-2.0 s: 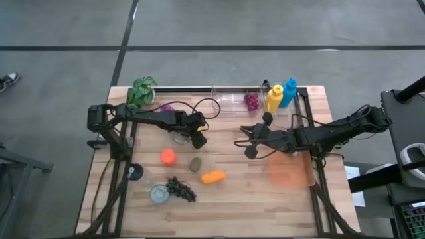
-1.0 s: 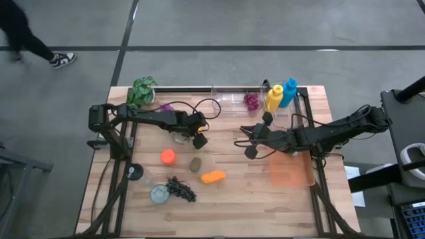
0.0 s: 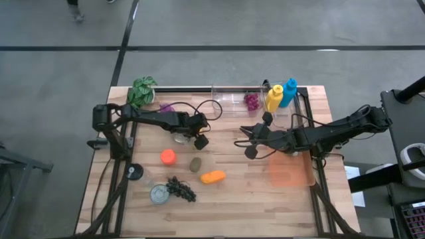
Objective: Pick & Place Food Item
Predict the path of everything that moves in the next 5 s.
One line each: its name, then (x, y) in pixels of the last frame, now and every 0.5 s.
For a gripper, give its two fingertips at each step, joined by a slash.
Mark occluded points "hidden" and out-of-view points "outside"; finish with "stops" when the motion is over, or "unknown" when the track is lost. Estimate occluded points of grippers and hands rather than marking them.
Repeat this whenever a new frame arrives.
yellow banana: (198, 132) (198, 132) (198, 132) (199, 130) (200, 127) (202, 122) (206, 120) (212, 126) (215, 130) stops
robot's left gripper: (197, 130)/(203, 139) (197, 131)/(203, 139) (197, 130)/(202, 137) (199, 132)/(201, 135) (200, 130)/(202, 133) (200, 125)/(201, 127) (205, 129)/(206, 132) (209, 135)/(209, 138) stops
robot's right gripper: (240, 129)/(241, 128) (240, 129)/(241, 128) (240, 129)/(241, 128) (240, 129)/(241, 128) (240, 128)/(240, 127) (240, 128)/(240, 127) (241, 130)/(241, 129) (241, 131)/(241, 129) (240, 131)/(241, 129) (238, 136)/(240, 127) (238, 137)/(241, 126)

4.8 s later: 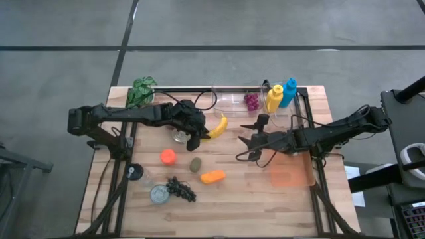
yellow banana: (215, 130) (216, 133) (217, 136) (217, 138) (218, 139) (218, 143) stops
robot's left gripper: (210, 135)/(210, 138) (210, 135)/(210, 138) (211, 137)/(211, 140) (212, 141)/(212, 144) (211, 142)/(211, 145) (212, 147)/(211, 150) stops
robot's right gripper: (238, 137)/(240, 127) (238, 138)/(241, 125) (238, 140)/(239, 129) (232, 141)/(231, 131) (227, 141)/(226, 132) (226, 141)/(226, 131) (226, 143)/(225, 134) stops

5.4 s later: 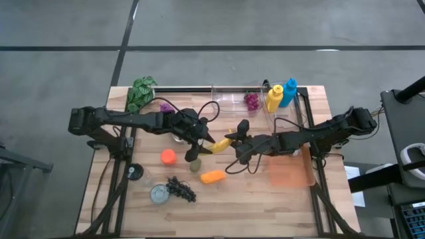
yellow banana: (218, 145) (217, 146) (219, 119) (227, 105) (232, 94) (232, 96) stops
robot's left gripper: (215, 143)/(212, 154) (211, 139)/(207, 151) (197, 139)/(193, 151) stops
robot's right gripper: (226, 141)/(225, 137) (226, 140)/(225, 136) (230, 119)/(231, 114) (240, 99)/(242, 95) (242, 98)/(244, 94) (240, 101)/(242, 98) (240, 101)/(242, 97) (239, 102)/(243, 96) (236, 109)/(239, 101) (231, 141)/(231, 131) (226, 164)/(225, 155)

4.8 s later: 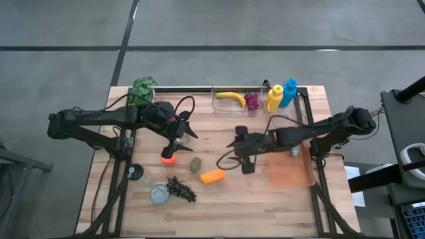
orange oblong fruit: (212, 177) (212, 177) (212, 177) (212, 177) (212, 177) (212, 177) (211, 177) (210, 178) (209, 178) (210, 176) (216, 162)
robot's right gripper: (228, 157)/(227, 147) (223, 173)/(221, 164) (222, 174)/(220, 166) (221, 176)/(219, 166) (218, 181)/(215, 169) (218, 182)/(215, 170) (220, 179)/(217, 169) (215, 182)/(212, 172) (215, 182)/(212, 173) (215, 181)/(212, 174) (221, 168)/(220, 160)

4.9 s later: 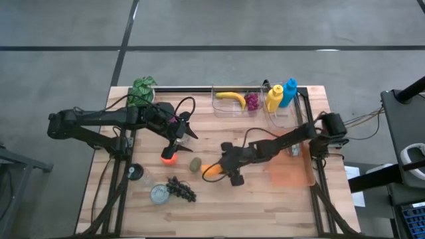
orange oblong fruit: (213, 170) (226, 131) (234, 103) (233, 96) (232, 98) (232, 99) (233, 105) stops
robot's left gripper: (198, 139)/(192, 151) (198, 139)/(193, 151) (199, 138)/(193, 151) (199, 138)/(194, 151) (199, 139)/(194, 151) (199, 138)/(193, 151) (199, 138)/(193, 151) (199, 139)/(194, 151) (199, 139)/(194, 151) (196, 140)/(190, 152) (183, 116)/(185, 128)
robot's right gripper: (219, 173)/(217, 165) (231, 137)/(233, 129) (237, 110)/(240, 103) (235, 104)/(238, 98) (232, 106)/(236, 100) (232, 106)/(236, 99) (232, 107)/(237, 98) (231, 103)/(237, 93) (226, 121)/(229, 109) (223, 139)/(224, 128) (223, 144)/(224, 132)

